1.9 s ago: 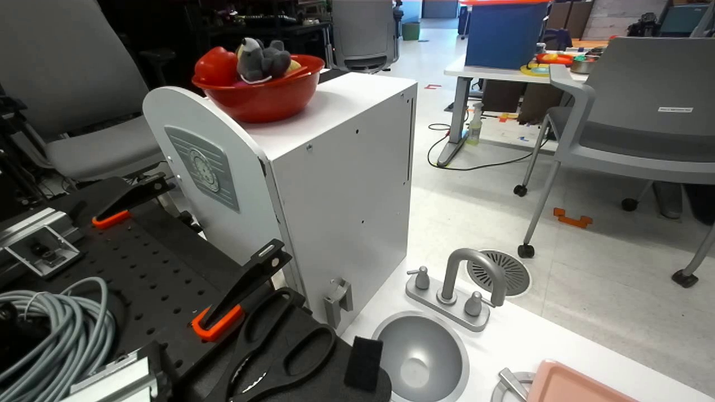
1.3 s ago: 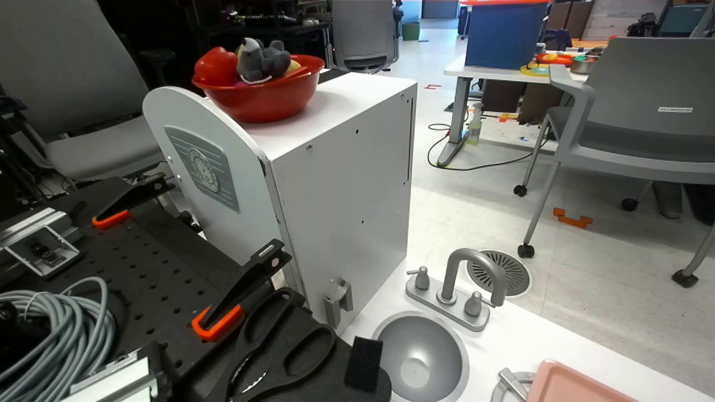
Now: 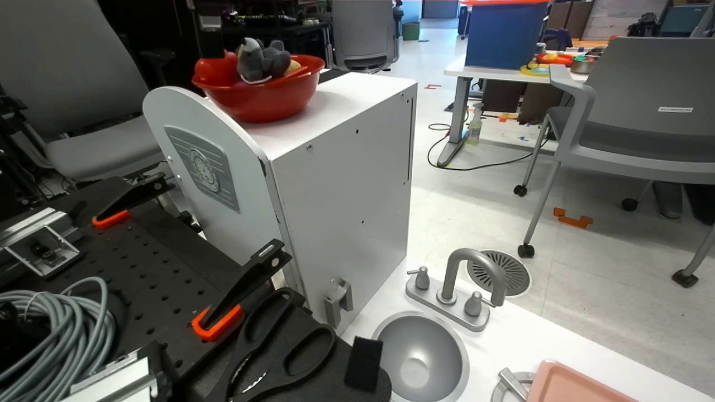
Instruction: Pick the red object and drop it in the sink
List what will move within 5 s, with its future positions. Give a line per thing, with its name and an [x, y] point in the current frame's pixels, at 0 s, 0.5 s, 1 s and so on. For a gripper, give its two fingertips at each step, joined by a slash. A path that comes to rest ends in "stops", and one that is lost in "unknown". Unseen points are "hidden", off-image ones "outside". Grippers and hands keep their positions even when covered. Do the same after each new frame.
black robot gripper: [212, 57]/[202, 42] [228, 42]/[214, 31] [226, 42]/[212, 31] [225, 48]/[212, 36] [226, 55]/[213, 43] [227, 60]/[214, 47] [227, 64]/[215, 51] [225, 68]/[216, 56] [224, 71]/[218, 60] [223, 70]/[219, 60] [223, 59]/[219, 50]

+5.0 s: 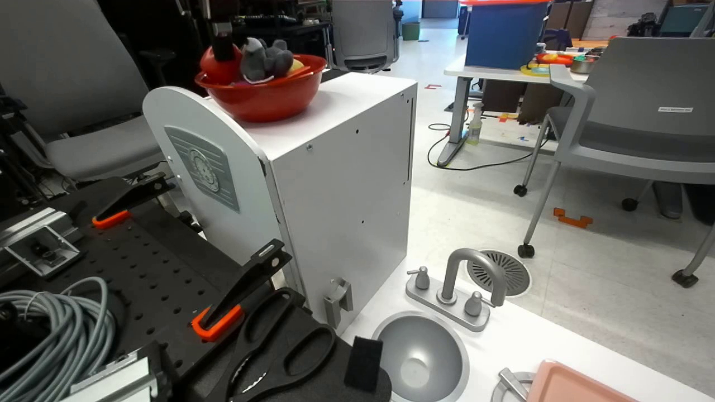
red toy bell pepper: [221, 64] [222, 28] [236, 6] [276, 7] [322, 16] [348, 20] [399, 7] [444, 11] [489, 17] [479, 2] hidden
black robot gripper: [223, 59]/[219, 50] [225, 22]/[220, 16] outside outside [323, 1]/[314, 0] [347, 2]/[336, 0] outside outside outside outside outside

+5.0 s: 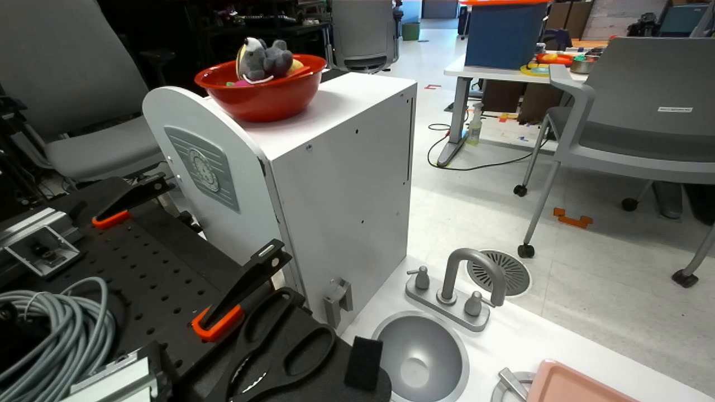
red toy bell pepper: hidden hidden [466, 7] [419, 353] [415, 370] [415, 364] stops

